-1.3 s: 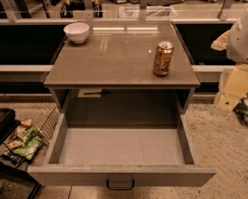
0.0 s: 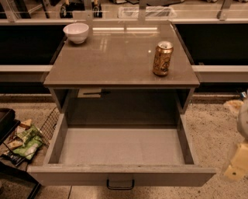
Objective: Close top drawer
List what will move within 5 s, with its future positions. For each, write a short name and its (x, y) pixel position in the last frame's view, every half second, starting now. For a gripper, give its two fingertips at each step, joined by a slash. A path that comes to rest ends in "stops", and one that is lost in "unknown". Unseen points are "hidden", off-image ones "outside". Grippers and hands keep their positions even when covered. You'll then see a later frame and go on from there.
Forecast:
grey drawer with black handle: (122, 138) (122, 138) (122, 138) (122, 138) (122, 138) (122, 136) (122, 130) (122, 122) (122, 114) (122, 108) (122, 103)
robot gripper with yellow fingers: (224, 104)/(229, 179) (216, 146)/(215, 192) (208, 174)/(207, 195) (202, 188)/(203, 193) (200, 189)/(201, 194) (185, 187)/(185, 192) (172, 180)/(172, 184) (164, 173)/(164, 180) (159, 163)/(159, 169) (152, 149)/(152, 153) (147, 135)/(147, 138)

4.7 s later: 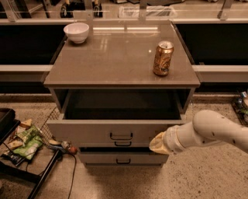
grey drawer with black handle: (122, 106) (122, 101) (122, 96) (122, 96) (122, 96) (122, 95) (122, 92) stops
robot gripper with yellow fingers: (150, 145)/(150, 148) (146, 132)/(146, 136) (143, 125)/(143, 128) (142, 125)/(143, 128) (142, 125)/(142, 129) (142, 123)/(142, 134) (142, 116)/(145, 148) (142, 117)/(144, 147) (141, 123)/(140, 137) (145, 133)/(145, 138) (158, 127)/(159, 134)

